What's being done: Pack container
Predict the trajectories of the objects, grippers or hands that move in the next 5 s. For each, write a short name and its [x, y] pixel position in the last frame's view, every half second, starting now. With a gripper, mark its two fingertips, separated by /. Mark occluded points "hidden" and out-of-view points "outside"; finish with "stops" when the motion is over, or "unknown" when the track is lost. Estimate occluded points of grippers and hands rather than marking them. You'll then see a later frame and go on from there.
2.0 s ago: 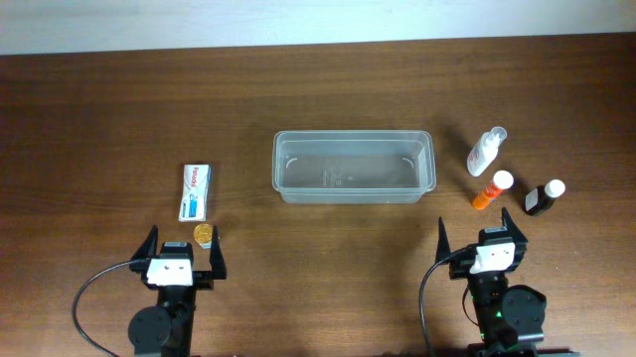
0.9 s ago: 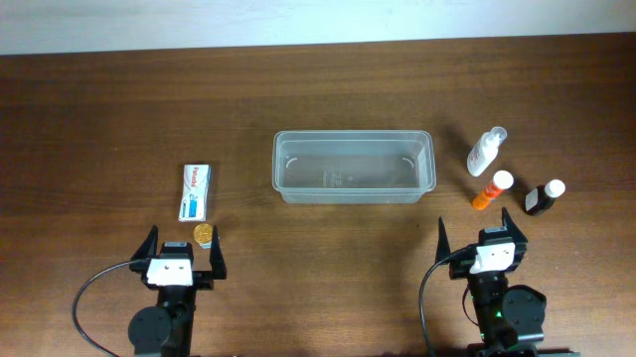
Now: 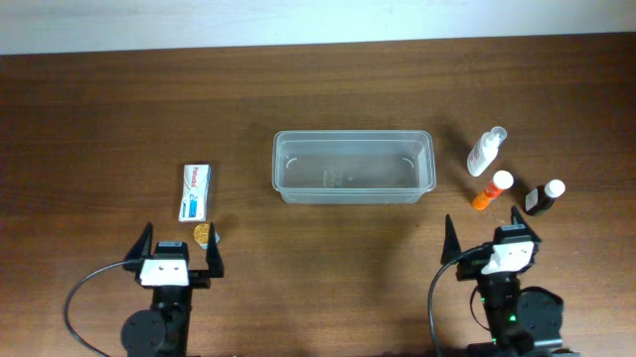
white spray bottle: [486, 152] [486, 152] [486, 152] [486, 152] [486, 152] [486, 152] [486, 151] [487, 149] [455, 132] [427, 125] [416, 145]
left gripper: [150, 222]/[212, 222] [129, 188]/[203, 183] [143, 190]/[212, 188] [151, 184]/[215, 184] [151, 176]/[214, 176] stops
right gripper: [447, 214]/[514, 205] [452, 191]/[525, 188] [469, 159]/[539, 160] [478, 138]/[541, 143] [471, 141]/[526, 147] [474, 145]/[510, 150] [479, 144]/[503, 149] [480, 144]/[503, 149] [450, 127]/[473, 132] [422, 119]/[446, 125] [411, 140]/[433, 144]

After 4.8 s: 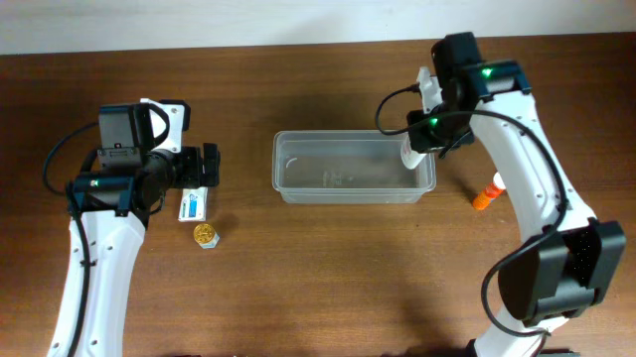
white spray bottle: [418, 143] [413, 148] [408, 154] stops
orange tube with white cap: [493, 189] [493, 189] [493, 189] [493, 189] [493, 189] [493, 189] [493, 189] [489, 177] [464, 157] [431, 159] [423, 168]
right gripper: [412, 138]/[435, 142] [408, 144]/[430, 147] [404, 150]/[425, 153] [457, 143]/[510, 150] [476, 161]/[535, 171] [478, 177]/[519, 188] [482, 178]/[509, 188] [482, 167]/[504, 177] [460, 148]/[482, 158] [426, 149]/[446, 159] [413, 157]/[436, 164]

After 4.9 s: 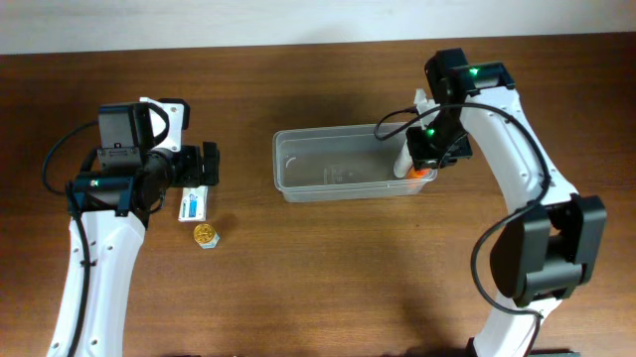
dark bottle with white cap: hidden hidden hidden [544, 197] [543, 196] [532, 181] [521, 166] [503, 148] [419, 124] [390, 136] [384, 148]
right gripper: [413, 158]/[434, 166] [413, 149]/[445, 156] [422, 139]/[465, 144] [504, 136]/[559, 148] [529, 179]/[570, 198] [524, 165]/[557, 183] [519, 151]/[545, 168] [507, 134]/[526, 150] [421, 111]/[440, 124] [384, 124]/[405, 132] [376, 134]/[402, 139]

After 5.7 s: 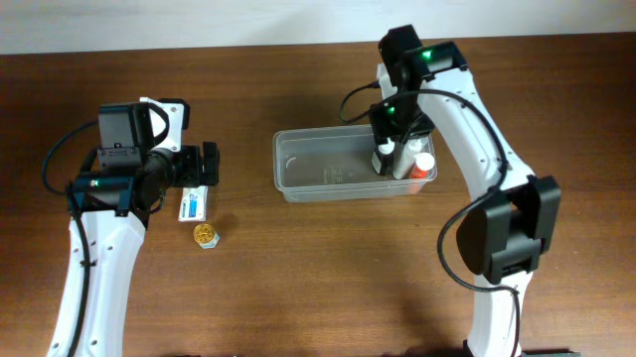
white Panadol box: [195, 192] [195, 192] [195, 192] [194, 193] [191, 182] [205, 117] [246, 134] [288, 150] [329, 167] stops
left gripper: [151, 171]/[215, 171] [149, 177]/[210, 177] [144, 181]/[202, 181] [165, 190]/[210, 191] [174, 179]/[206, 181] [185, 119]/[220, 124] [226, 132]/[254, 144] [267, 145]/[289, 164] [308, 159]/[324, 183] [241, 187]/[276, 197] [174, 215]/[228, 210]
right gripper: [375, 135]/[410, 136] [447, 136]/[494, 144] [500, 144]/[558, 159] [493, 151]/[552, 168] stops

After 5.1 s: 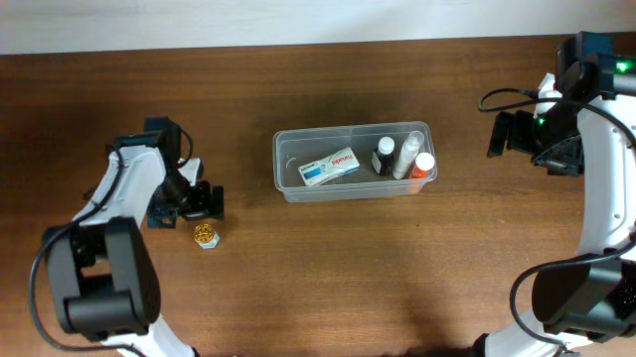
small jar with gold lid: [206, 236] [206, 236] [205, 238] [216, 201] [228, 164] [261, 174] [294, 183] stops
left gripper: [161, 220]/[219, 213] [170, 234]/[224, 227] [187, 233]/[214, 229] [197, 197]/[225, 192] [207, 161]/[237, 156] [244, 168]/[271, 170] [282, 176]/[306, 184] [259, 152]/[301, 163] [187, 95]/[252, 97] [157, 87]/[224, 87] [151, 112]/[220, 112]
right gripper: [493, 150]/[552, 167] [493, 150]/[552, 167] [493, 150]/[552, 167] [493, 150]/[552, 167] [493, 150]/[552, 167] [493, 150]/[552, 167] [493, 150]/[552, 167] [487, 144]/[546, 159] [456, 115]/[518, 121] [440, 96]/[503, 99] [458, 123]/[527, 128]

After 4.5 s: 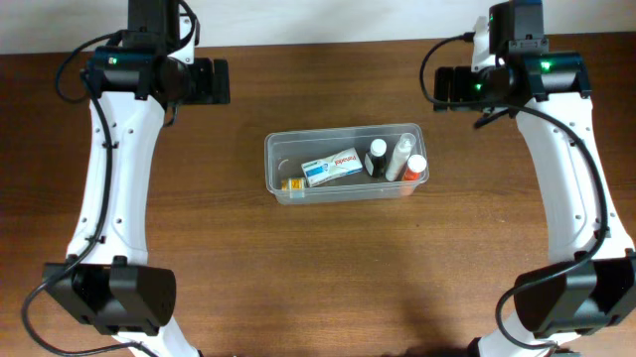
left gripper: [157, 87]/[224, 87] [151, 112]/[220, 112] [163, 187]/[231, 187] [162, 227]/[228, 227] [162, 227]/[228, 227] [162, 227]/[228, 227] [162, 227]/[228, 227] [162, 227]/[228, 227] [162, 227]/[228, 227] [162, 227]/[228, 227] [156, 238]/[219, 237]
right gripper: [440, 96]/[503, 99] [458, 123]/[527, 128] [456, 188]/[524, 195] [455, 214]/[520, 220] [450, 214]/[516, 220] [450, 217]/[516, 218] [446, 220]/[512, 212] [436, 220]/[500, 206] [432, 220]/[495, 204] stops

